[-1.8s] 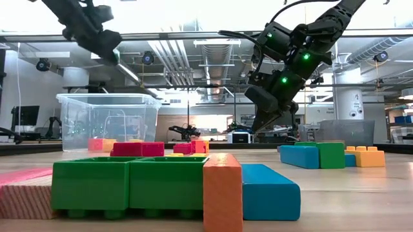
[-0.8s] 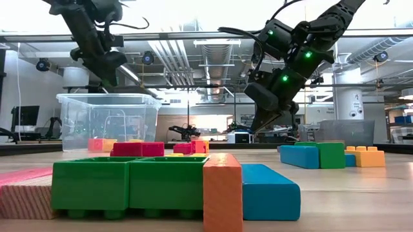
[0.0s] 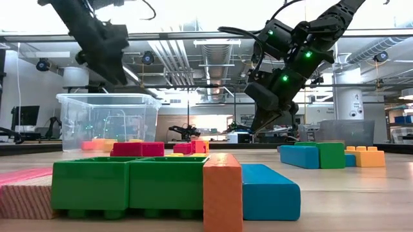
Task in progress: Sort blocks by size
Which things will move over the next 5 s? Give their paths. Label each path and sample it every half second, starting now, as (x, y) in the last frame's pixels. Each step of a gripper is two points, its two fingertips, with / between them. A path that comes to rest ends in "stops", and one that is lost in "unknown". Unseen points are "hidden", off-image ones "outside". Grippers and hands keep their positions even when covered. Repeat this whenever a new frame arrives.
long blue block: (299, 157) (299, 157) (299, 157) (299, 157) (299, 157) (284, 157) (259, 159) (256, 159) (256, 159) (254, 159) (241, 128)
left gripper: (116, 84)/(126, 84) (107, 74)/(112, 70) (100, 88)/(106, 84) (92, 87)/(102, 83) (78, 78)/(93, 73) (80, 80)/(94, 73) (83, 78)/(96, 70) (83, 79)/(96, 70) (83, 79)/(96, 70) (86, 77)/(97, 68) (86, 88)/(97, 78)
right gripper: (251, 131)/(254, 132) (237, 116)/(241, 118) (234, 87)/(239, 90) (261, 106)/(268, 107) (286, 140)/(292, 140) (293, 134)/(299, 135) (270, 136)/(275, 137) (245, 125)/(257, 128) (248, 146)/(275, 153) (245, 159)/(256, 163) (239, 128)/(244, 130)

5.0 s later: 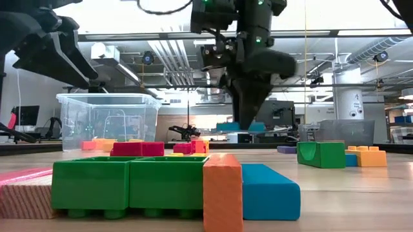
long blue block: (241, 128) (290, 112) (320, 102) hidden hidden hidden hidden hidden hidden hidden hidden
small blue block: hidden hidden hidden hidden hidden hidden hidden hidden hidden (83, 52) (102, 60)
left gripper: (86, 88)/(97, 78) (92, 83)/(100, 72) (92, 76)/(101, 68) (86, 71)/(97, 66) outside outside outside outside outside (82, 59)/(90, 54) (103, 66)/(111, 62)
right gripper: (239, 128)/(244, 130) (286, 114)/(293, 112) (302, 105)/(308, 102) (268, 103)/(272, 103) (236, 94)/(239, 96) (232, 99)/(235, 100) (232, 101)/(236, 102) (232, 102)/(236, 103) (236, 108)/(240, 109) (237, 109)/(240, 110) (236, 110)/(246, 108)

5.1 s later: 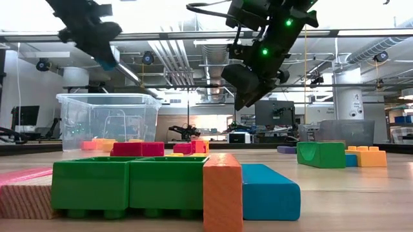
small blue block: (106, 63) (111, 90) hidden hidden hidden hidden hidden hidden hidden hidden hidden
left gripper: (108, 68)/(116, 64) (107, 94)/(118, 93) (109, 96)/(120, 95) (114, 92)/(122, 92) (93, 72)/(98, 70) outside outside outside outside outside (66, 75)/(69, 63)
right gripper: (236, 110)/(247, 107) (235, 111)/(247, 107) (235, 111)/(246, 108) (234, 111)/(246, 109) (234, 111)/(246, 109) (234, 111)/(246, 109) (232, 110)/(244, 108) (230, 110)/(242, 107) stops

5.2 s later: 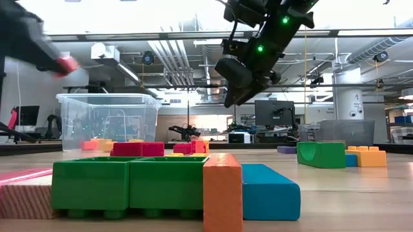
small red block: (65, 66) (107, 62) (118, 67) hidden hidden hidden hidden hidden hidden hidden hidden
left gripper: (66, 75)/(69, 63) (108, 67)/(113, 62) (121, 72)/(125, 68) (122, 80)/(128, 78) (123, 88)/(132, 88) (134, 76)/(139, 74) (135, 80)/(139, 77) (141, 72)/(145, 68) stops
right gripper: (226, 107)/(238, 105) (223, 106)/(234, 104) (224, 110)/(236, 108) (224, 111)/(236, 109) (224, 111)/(237, 111) (227, 113)/(238, 113) (264, 114)/(270, 116) (320, 109)/(327, 110) (308, 112)/(322, 113) (290, 115)/(315, 120) (296, 131)/(324, 139)

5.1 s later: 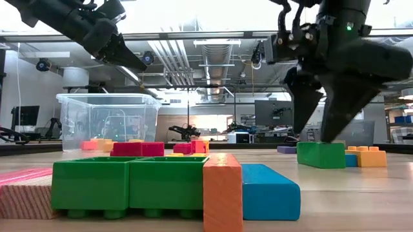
green arch block: (321, 155) (321, 155) (321, 155) (322, 155) (237, 100) (258, 97) (302, 100) (334, 113) hidden hidden hidden
left gripper: (144, 71)/(147, 67) (144, 71)/(147, 67) (144, 71)/(147, 67) (144, 71)/(147, 67) (145, 69)/(148, 65) (145, 69)/(148, 65) (145, 69)/(148, 65) (143, 73)/(146, 68) (136, 82)/(140, 74) (74, 63)/(115, 50) (58, 61)/(109, 28)
right gripper: (297, 134)/(326, 143) (299, 153)/(330, 166) (301, 155)/(335, 167) (305, 153)/(330, 165) (229, 106)/(236, 108) (250, 104)/(261, 97) (293, 105)/(307, 92) (310, 111)/(326, 96) (275, 102)/(296, 87) (250, 81)/(271, 69) (252, 63)/(257, 66)

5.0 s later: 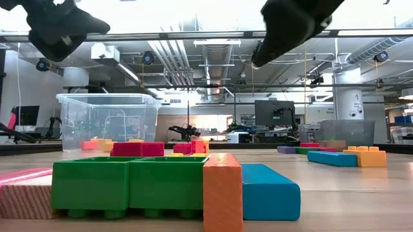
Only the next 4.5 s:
long pink block: (19, 186) (19, 186) (19, 186) (25, 183) (26, 185) (26, 184) (27, 182) stops
natural wood block: (35, 195) (35, 195) (35, 195) (44, 195) (48, 195) stops
green plastic brick: (93, 187) (93, 187) (93, 187) (101, 187) stops
green plastic brick: (167, 186) (167, 186) (167, 186) (176, 186) (179, 186) stops
orange wooden block: (223, 193) (223, 193) (223, 193) (233, 193) (238, 193) stops
long blue block: (269, 193) (269, 193) (269, 193) (277, 193) (281, 193) stops
left gripper: (58, 61)/(109, 28) (31, 63)/(63, 30) (8, 135)/(11, 125) (10, 168)/(2, 164) (17, 134)/(21, 128) (19, 121)/(35, 113) (21, 138)/(39, 129) (23, 155)/(44, 146) (28, 156)/(58, 146) (31, 172)/(59, 164)
right gripper: (252, 63)/(257, 66) (272, 49)/(276, 53) (282, 53)/(286, 57) (283, 55)/(288, 59) (283, 55)/(288, 59) (284, 57)/(289, 61) (285, 60)/(290, 64) (286, 64)/(291, 68) stops

